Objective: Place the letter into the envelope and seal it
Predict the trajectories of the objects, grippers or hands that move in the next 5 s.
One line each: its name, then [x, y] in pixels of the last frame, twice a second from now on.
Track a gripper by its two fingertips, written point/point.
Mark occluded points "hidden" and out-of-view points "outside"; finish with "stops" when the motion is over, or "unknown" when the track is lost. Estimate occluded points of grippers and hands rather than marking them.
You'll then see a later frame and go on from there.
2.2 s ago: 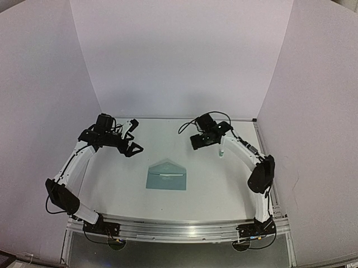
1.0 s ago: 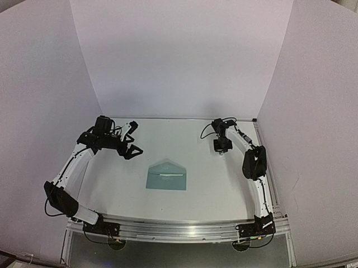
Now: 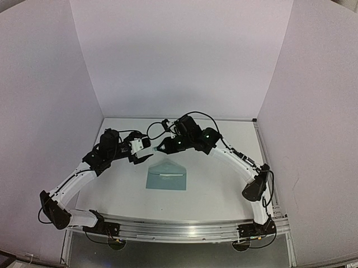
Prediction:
green and white glue stick: [159, 148] [155, 147] [154, 149] [153, 150] [153, 150] [151, 150] stops
small translucent glue cap: [163, 147] [160, 146] [159, 148] [160, 149] [165, 149] [173, 149] hidden hidden [211, 164] stops
left gripper: [153, 155]/[147, 136] [154, 154]/[150, 142] [153, 152]/[152, 146] [153, 154]/[151, 148] [152, 154]/[151, 148] [151, 154]/[150, 148] [149, 152]/[148, 146] stops
right gripper: [157, 150]/[157, 146] [155, 150]/[155, 145] [154, 151]/[155, 146] [155, 151]/[156, 147] [160, 151]/[160, 147] [181, 154]/[181, 151] [205, 159]/[207, 157] [210, 166]/[215, 166] [205, 161]/[212, 160] [189, 144]/[185, 140] [153, 149]/[152, 145]

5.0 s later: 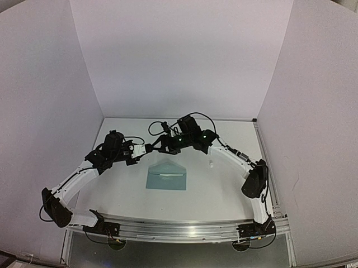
green and white glue stick: [149, 149] hidden hidden [154, 156] [154, 155] [153, 154] [154, 149] [154, 145] [164, 144] [161, 147] [157, 155]
left gripper: [148, 152]/[148, 146] [148, 152]/[148, 146] [149, 152]/[148, 146] [148, 164]/[148, 150] [149, 167]/[148, 152] [150, 162]/[149, 152] [152, 152]/[151, 148] [150, 140]/[149, 146] [147, 130]/[149, 148] [150, 163]/[149, 144] [151, 161]/[150, 149]
right gripper: [153, 149]/[152, 145] [151, 149]/[150, 145] [151, 149]/[150, 146] [153, 154]/[153, 151] [154, 156]/[154, 153] [154, 155]/[153, 152] [155, 150]/[155, 147] [152, 147]/[152, 144] [162, 145]/[162, 142] [161, 149]/[161, 147] [158, 157]/[158, 154]

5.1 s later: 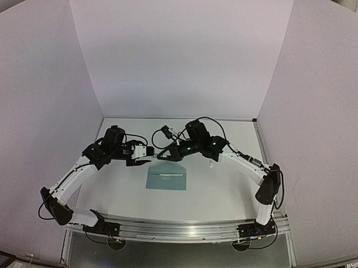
green and white glue stick: [157, 156] [156, 154] [156, 151] [155, 149] [154, 146] [155, 141] [160, 134] [158, 146] [155, 158] [152, 160] [152, 160]
left gripper: [152, 161]/[150, 150] [152, 159]/[151, 150] [152, 153]/[151, 150] [152, 147]/[151, 149] [151, 141]/[150, 147] [149, 138]/[147, 139] [148, 145]/[142, 126] [149, 156]/[146, 138] [149, 165]/[150, 152] [149, 165]/[151, 155] [149, 164]/[151, 156]
right gripper: [157, 159]/[157, 155] [157, 156]/[157, 153] [156, 154]/[156, 151] [154, 151]/[155, 148] [153, 148]/[154, 145] [153, 143]/[153, 140] [160, 138]/[160, 135] [159, 150]/[160, 146] [158, 161]/[158, 158] [154, 162]/[154, 159] [154, 162]/[154, 159]

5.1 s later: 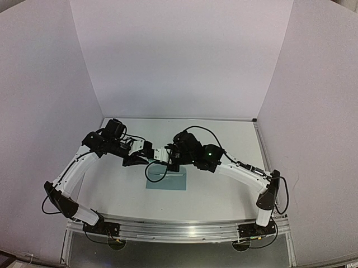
green and white glue stick: [152, 160] [152, 158] [152, 156] [152, 156] [151, 155] [150, 152] [154, 144] [156, 136] [151, 134] [152, 130] [151, 129]
left gripper: [149, 163]/[150, 157] [148, 157]/[148, 153] [148, 158]/[147, 152] [148, 159]/[148, 153] [147, 157]/[147, 152] [147, 154]/[147, 148] [147, 149]/[144, 136] [146, 141]/[143, 122] [146, 133]/[147, 122] [150, 134]/[148, 123] [152, 131]/[148, 124]
right gripper: [154, 162]/[154, 159] [153, 161]/[155, 157] [154, 160]/[155, 155] [154, 159]/[155, 154] [152, 159]/[154, 154] [151, 155]/[152, 151] [155, 148]/[156, 144] [157, 142]/[160, 136] [151, 140]/[154, 133] [151, 135]/[155, 129] [150, 135]/[154, 128]

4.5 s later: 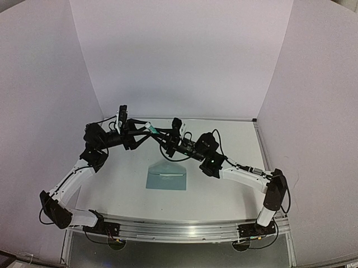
green and white glue stick: [152, 130] [151, 129] [151, 130] [152, 132] [154, 143] [163, 161] [168, 173] [168, 173] [168, 175] [168, 176] [165, 176]
left gripper: [150, 135]/[148, 123] [152, 131]/[149, 124] [153, 130]/[151, 126] [153, 132]/[151, 128] [157, 143]/[154, 139] [166, 160]/[163, 157] [171, 172]/[168, 169] [171, 173]/[168, 170] [171, 174]/[169, 172] [172, 176]/[169, 173] [169, 176]/[166, 174]
right gripper: [151, 135]/[155, 128] [150, 135]/[154, 128] [149, 136]/[154, 128] [152, 145]/[161, 134] [162, 157]/[172, 149] [172, 167]/[178, 161] [177, 175]/[181, 171] [176, 178]/[180, 174] [176, 179]/[179, 176] stops

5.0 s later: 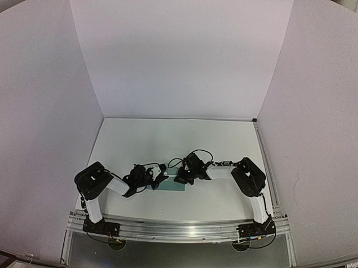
green and white glue stick: [166, 176] [162, 174] [157, 176] [164, 176] [168, 177] [163, 178] [160, 178] [164, 178] [168, 178] [163, 177] [161, 176]
left gripper: [169, 176]/[167, 174] [165, 174]/[163, 171] [160, 176]/[157, 174] [167, 176]/[164, 174] [171, 177]/[168, 175] [167, 178]/[164, 176] [163, 178]/[161, 176] [167, 178]/[164, 176] [172, 178]/[169, 175] [166, 177]/[164, 175] [164, 176]/[162, 174]

